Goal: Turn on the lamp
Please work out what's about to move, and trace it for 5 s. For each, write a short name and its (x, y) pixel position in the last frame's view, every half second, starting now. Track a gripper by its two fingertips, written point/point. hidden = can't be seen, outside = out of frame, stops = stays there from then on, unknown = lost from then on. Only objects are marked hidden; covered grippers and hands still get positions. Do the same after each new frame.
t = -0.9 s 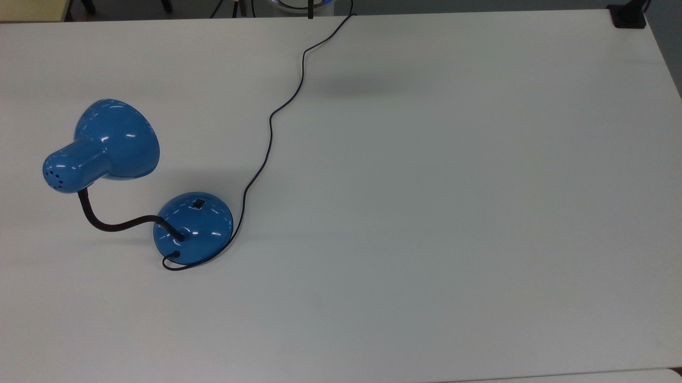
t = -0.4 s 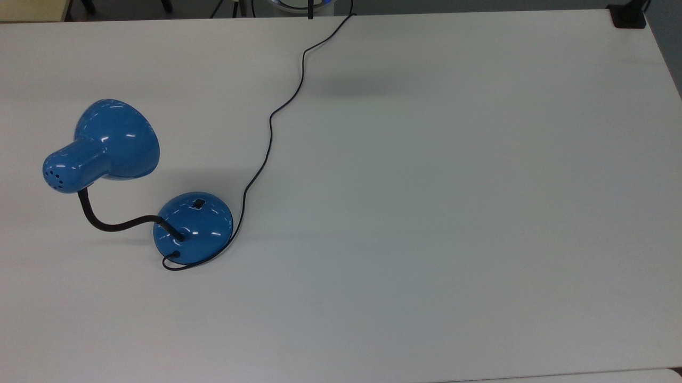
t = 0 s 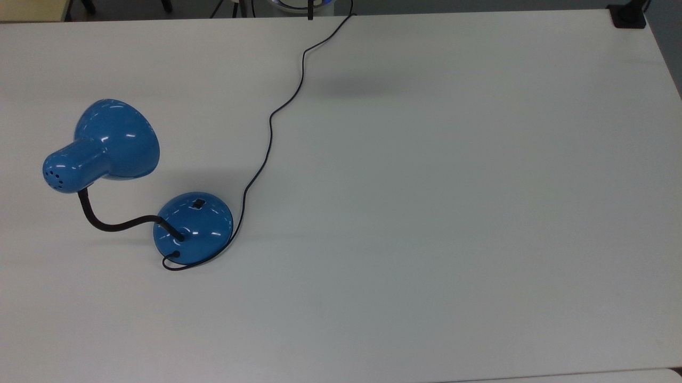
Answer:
gripper: (248, 14)/(305, 16) (265, 24)/(290, 24) (276, 27)/(277, 27) (238, 84)/(239, 84) (220, 141)/(220, 141) (204, 185)/(205, 185) (195, 199)/(196, 199) (195, 206)/(195, 206) (193, 209)/(193, 209) (189, 208)/(190, 208) (241, 161)/(244, 161)

